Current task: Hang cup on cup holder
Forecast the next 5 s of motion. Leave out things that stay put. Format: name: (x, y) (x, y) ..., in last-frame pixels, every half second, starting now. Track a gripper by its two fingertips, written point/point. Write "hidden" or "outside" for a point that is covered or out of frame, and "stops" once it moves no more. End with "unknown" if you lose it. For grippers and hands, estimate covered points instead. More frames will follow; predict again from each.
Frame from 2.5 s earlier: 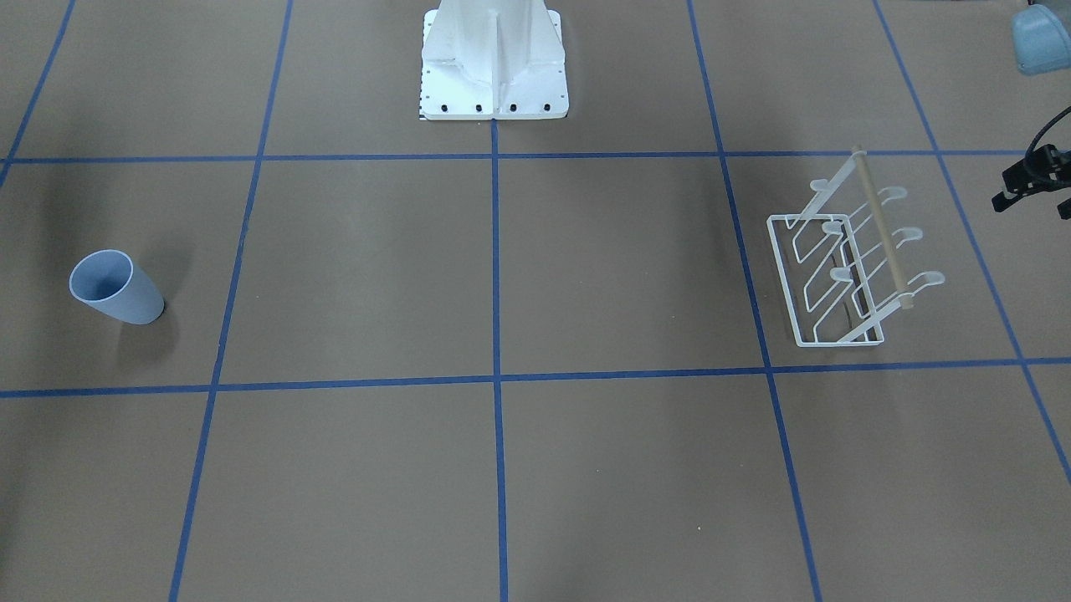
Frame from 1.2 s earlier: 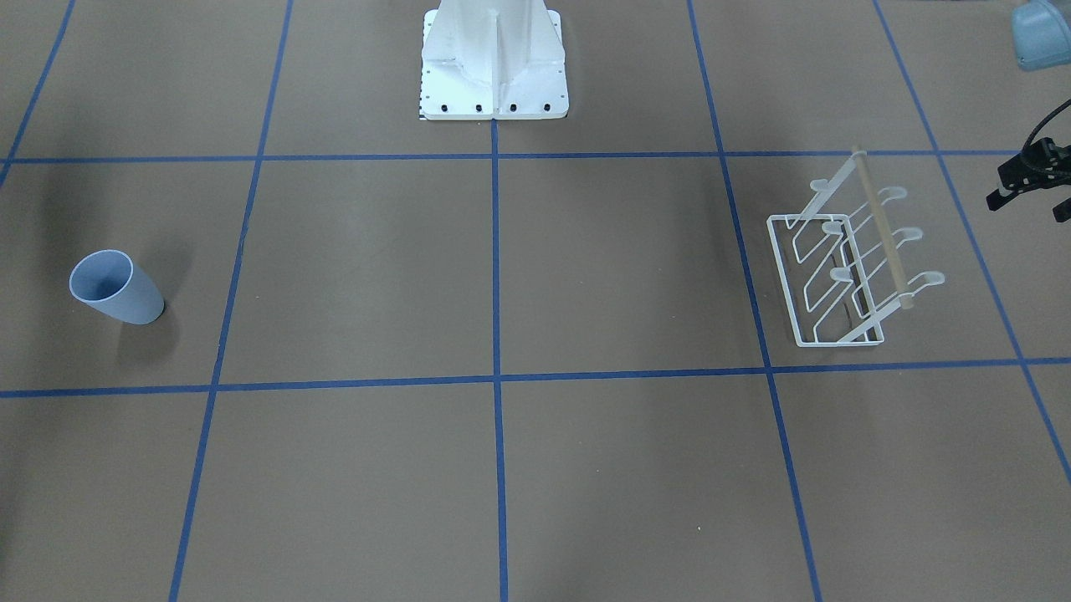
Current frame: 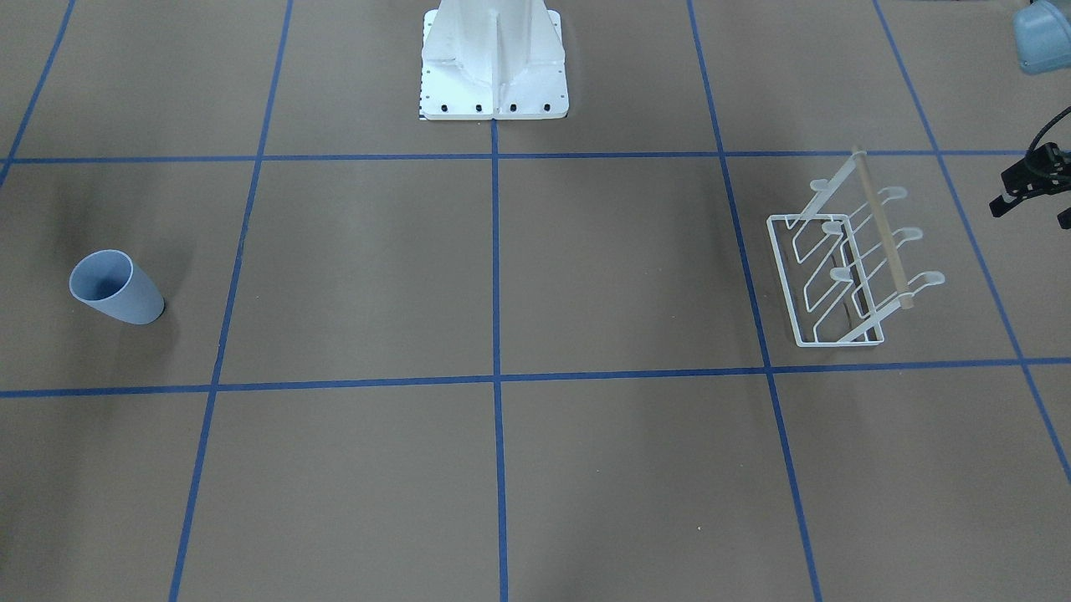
light blue cup: (117, 288) (117, 288) (117, 288) (117, 288) (117, 287) (116, 286) (114, 285) (132, 271) (160, 251) (191, 222) (231, 187)
robot's left gripper: (1059, 225)/(995, 213) (1058, 225)/(995, 214) (1058, 225)/(996, 215) (1059, 225)/(997, 215) (1059, 225)/(997, 215) (1062, 223)/(1000, 214) (1068, 223)/(1005, 213) (1068, 222)/(1005, 213) (1056, 230)/(996, 224) (958, 247)/(907, 243) (794, 247)/(744, 242)
robot's right gripper: outside (47, 264)/outside (90, 262)/(18, 282) (110, 265)/(40, 285) (112, 272)/(43, 290) (107, 278)/(50, 292) (80, 285)/(76, 286) (57, 274)/(53, 275) (114, 250)/(111, 251) (151, 223)/(149, 224) (192, 176)/(190, 178)

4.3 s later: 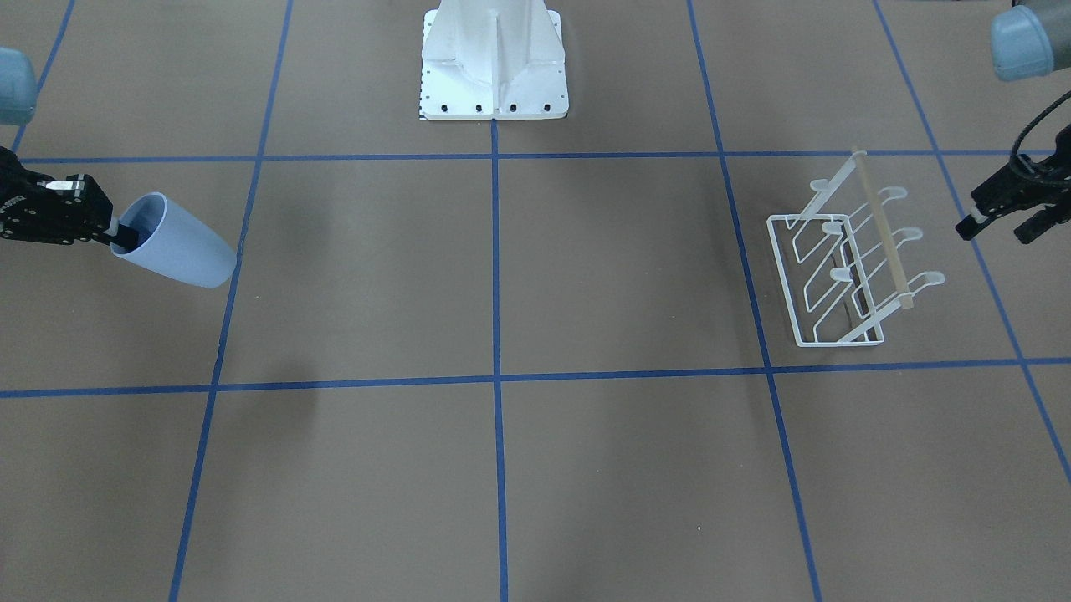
light blue cup: (174, 241) (209, 202) (273, 184) (352, 179) (432, 175) (472, 147) (499, 114) (499, 87) (500, 62) (504, 38) (512, 20)
robot's left gripper: (1019, 240)/(963, 235) (873, 248)/(823, 244) (736, 246)/(686, 237) (708, 241)/(659, 228) (702, 245)/(653, 231) (657, 236)/(619, 215) (600, 189)/(588, 163) (571, 145)/(579, 116) (544, 95)/(560, 62) (536, 72)/(555, 34) (537, 64)/(560, 24)
robot's right gripper: (134, 238)/(132, 239) (178, 197)/(176, 198) (202, 160)/(200, 161) (244, 174)/(242, 176) (390, 176)/(388, 177) (458, 151)/(457, 152) (468, 118)/(467, 120) (467, 80)/(467, 82) (473, 59)/(473, 60) (485, 39)/(485, 41) (487, 28)/(487, 29)

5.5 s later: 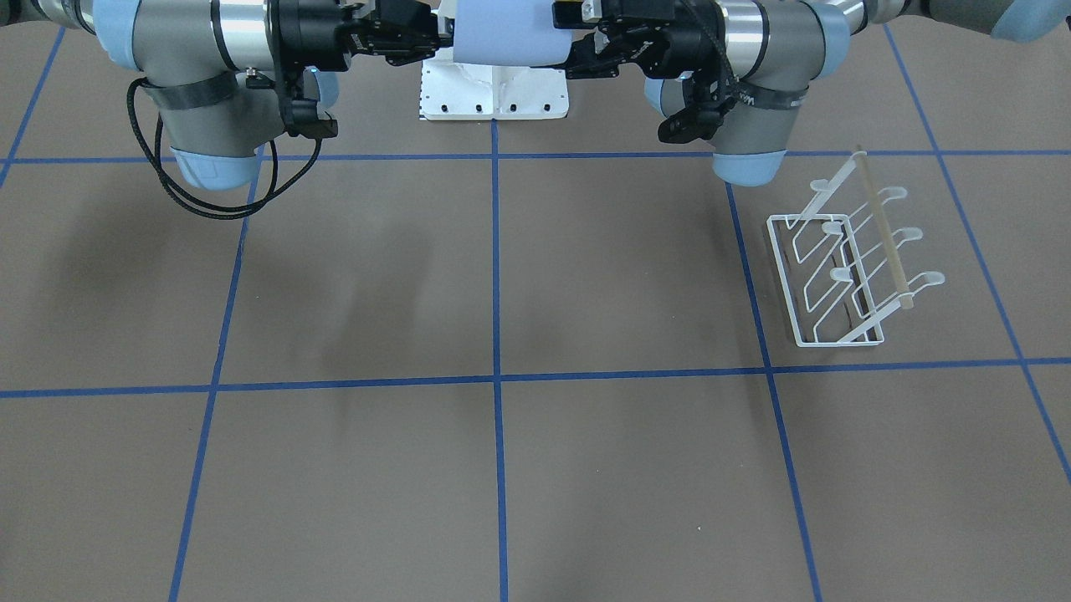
light blue cup: (510, 23) (508, 26) (506, 29) (513, 49) (555, 131) (654, 256) (778, 321) (821, 300) (865, 279) (879, 268) (862, 269)
robot's left gripper: (532, 55)/(554, 16) (529, 51)/(551, 12) (526, 52)/(542, 23) (532, 56)/(548, 27) (565, 143)/(572, 107) (683, 262)/(672, 238) (845, 315)/(819, 305) (931, 270)/(883, 270) (937, 242)/(884, 248) (917, 253)/(866, 260) (899, 256)/(849, 262)
robot's right gripper: (485, 30)/(485, 32) (483, 37)/(483, 39) (482, 32)/(482, 41) (425, 9)/(433, 50) (327, 90)/(332, 139) (185, 230)/(175, 274) (66, 312)/(23, 346) outside outside outside outside

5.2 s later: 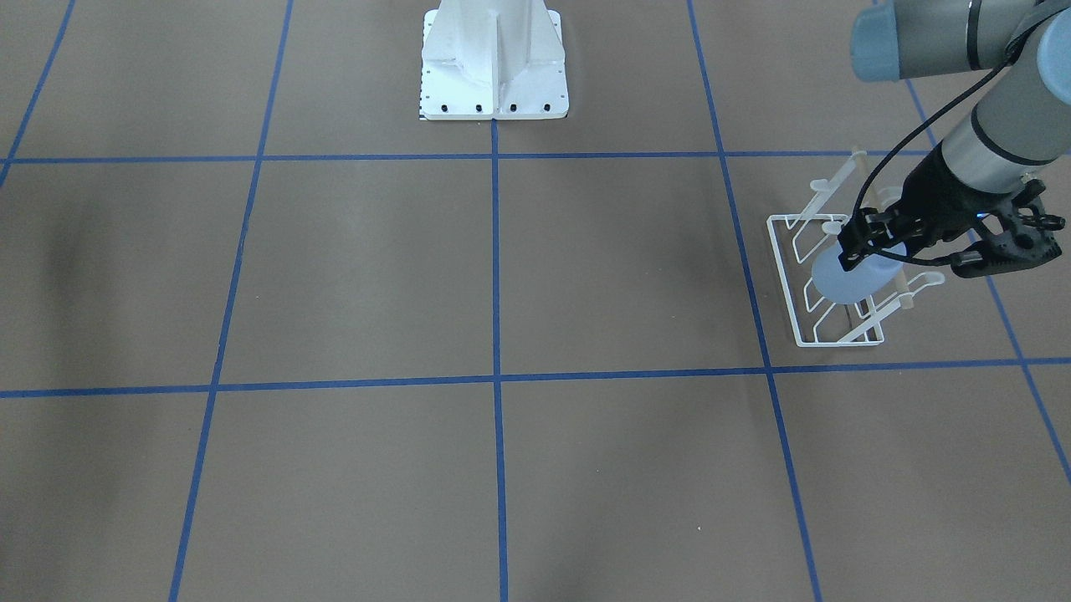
light blue cup: (855, 269) (853, 275) (851, 281) (848, 288) (837, 292) (826, 297) stops
robot's left gripper: (894, 256)/(845, 263) (888, 279)/(840, 285) (888, 285)/(840, 291) (885, 281)/(838, 287) (885, 265)/(822, 269) (929, 248)/(862, 246) (1068, 240)/(992, 226) outside outside outside outside/(1068, 184)

